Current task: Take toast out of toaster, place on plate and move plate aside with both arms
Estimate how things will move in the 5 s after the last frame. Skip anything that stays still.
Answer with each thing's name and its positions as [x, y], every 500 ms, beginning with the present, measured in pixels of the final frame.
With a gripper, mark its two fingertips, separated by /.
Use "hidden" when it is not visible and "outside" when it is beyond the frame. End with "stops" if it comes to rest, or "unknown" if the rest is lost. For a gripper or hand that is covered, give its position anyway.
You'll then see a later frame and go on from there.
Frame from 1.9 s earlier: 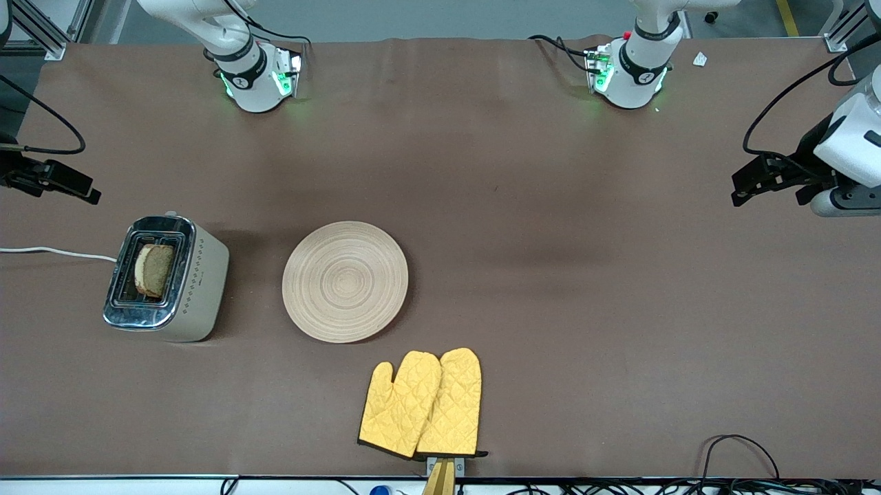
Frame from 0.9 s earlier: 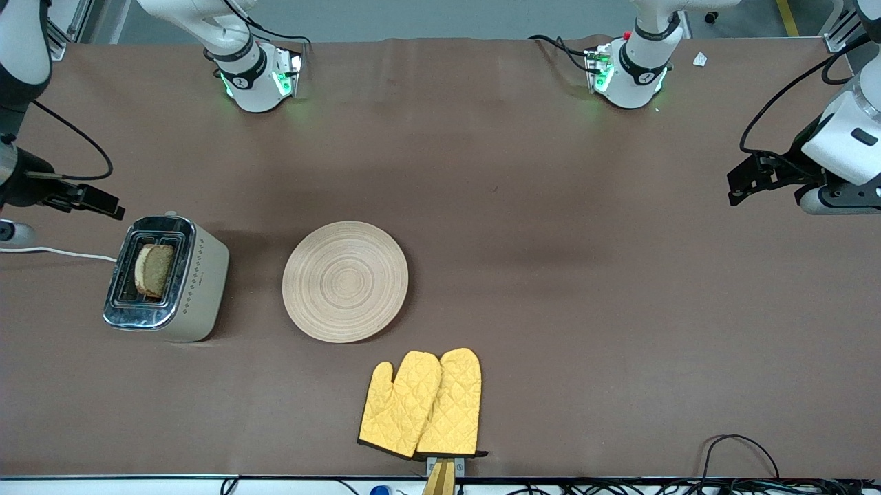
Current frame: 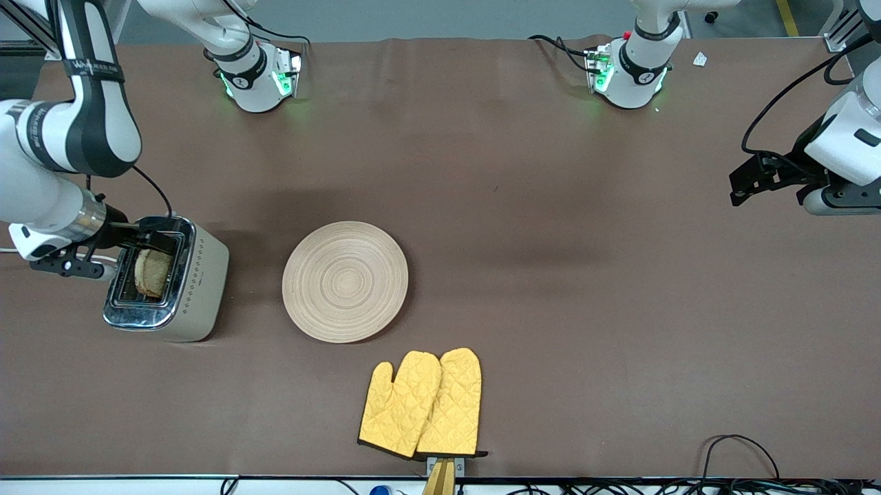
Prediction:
slice of toast: [153, 271] [153, 271] [143, 269] [158, 259] [225, 261] [300, 266] [366, 271] [347, 275] [333, 278] stops
robot's left gripper: [736, 201]/[796, 200] [735, 201]/[796, 200] [735, 201]/[796, 200] [735, 201]/[796, 200] [735, 201]/[796, 200] [735, 201]/[796, 200] [735, 201]/[796, 200] [733, 198]/[793, 197] [692, 191]/[743, 194] [609, 227]/[643, 229] [516, 262]/[538, 262]
robot's right gripper: [130, 245]/[170, 251] [145, 257]/[170, 259] [131, 260]/[136, 260] [132, 243]/[138, 243] [218, 250]/[222, 250] [309, 255]/[312, 255] [354, 259]/[357, 259] [322, 265]/[324, 265] [298, 266]/[311, 267] [257, 265]/[288, 264] [179, 254]/[215, 251]

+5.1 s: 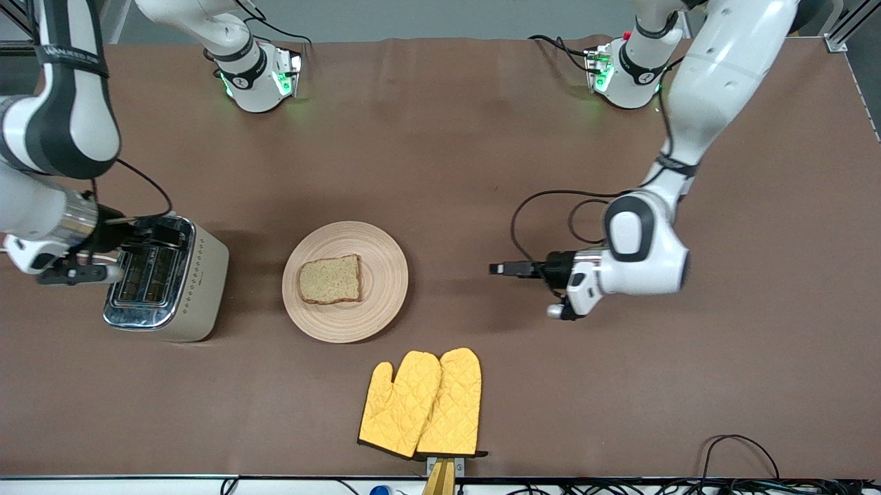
slice of toast: [330, 279] [330, 279] [330, 279] [334, 279] [361, 279] [388, 278] [474, 272] [587, 265] [614, 270] stops
round wooden plate: [346, 282] [346, 282] [346, 282] [349, 282] [376, 282] [404, 282] [490, 276] [606, 270] [633, 275] stops
robot's left gripper: [490, 269]/[510, 270] [398, 257]/[420, 260] [389, 265]/[410, 268] [390, 264]/[397, 265] [392, 269]/[395, 269] [427, 279]/[430, 279] [565, 274]/[566, 275] [668, 265]/[669, 266] [683, 270]/[683, 271] [704, 270]/[707, 276] [710, 285]/[737, 299]
robot's right gripper: [146, 250]/[186, 247] [73, 219]/[121, 217] [48, 204]/[101, 202] [39, 201]/[91, 200] [42, 198]/[96, 195] [36, 197]/[92, 195] [21, 192]/[79, 193] [24, 192]/[82, 192] stops

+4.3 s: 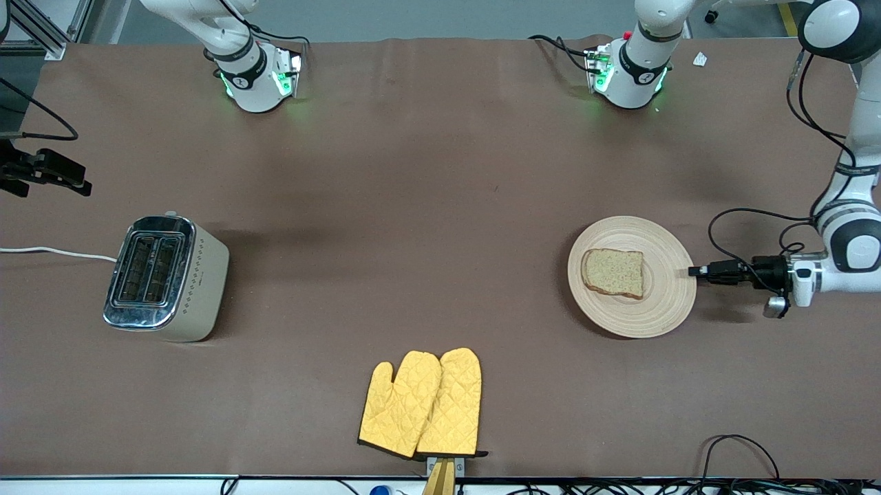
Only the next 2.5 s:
robot's left gripper: [689, 272]/[689, 275] [722, 281]/[739, 293] [699, 266]/[743, 284] [688, 210]/[748, 215] [704, 208]/[765, 210] [717, 192]/[779, 190]
robot's right gripper: [29, 192]/[87, 191] [30, 191]/[87, 190] [32, 192]/[90, 190] [35, 190]/[93, 187] [41, 185]/[98, 183] [61, 182]/[117, 179]

